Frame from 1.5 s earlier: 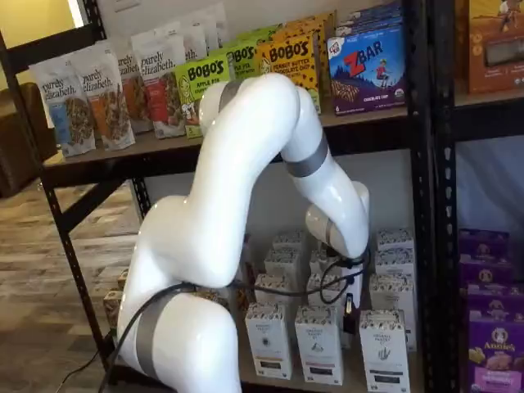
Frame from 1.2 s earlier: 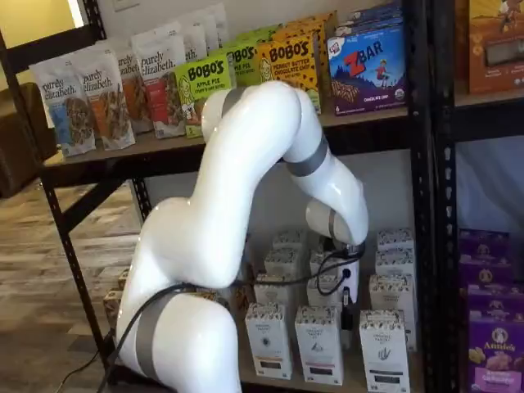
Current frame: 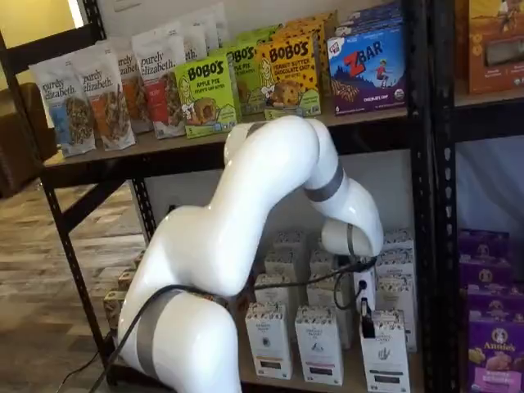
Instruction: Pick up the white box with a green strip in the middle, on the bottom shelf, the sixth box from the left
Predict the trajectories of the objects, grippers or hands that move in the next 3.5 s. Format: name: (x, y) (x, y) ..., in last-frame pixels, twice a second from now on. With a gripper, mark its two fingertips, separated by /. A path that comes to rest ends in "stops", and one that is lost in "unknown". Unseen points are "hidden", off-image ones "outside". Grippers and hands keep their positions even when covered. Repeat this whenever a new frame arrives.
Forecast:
white box with green strip: (384, 354) (384, 354) (384, 354) (384, 353) (384, 352) (380, 353) (366, 354) (343, 355)
gripper: (369, 333)/(370, 308) (373, 343)/(374, 318) (373, 346)/(374, 322) (374, 344)/(375, 323) (373, 341)/(374, 326) (372, 340)/(372, 327) (356, 342)/(357, 329) (331, 341)/(333, 328)

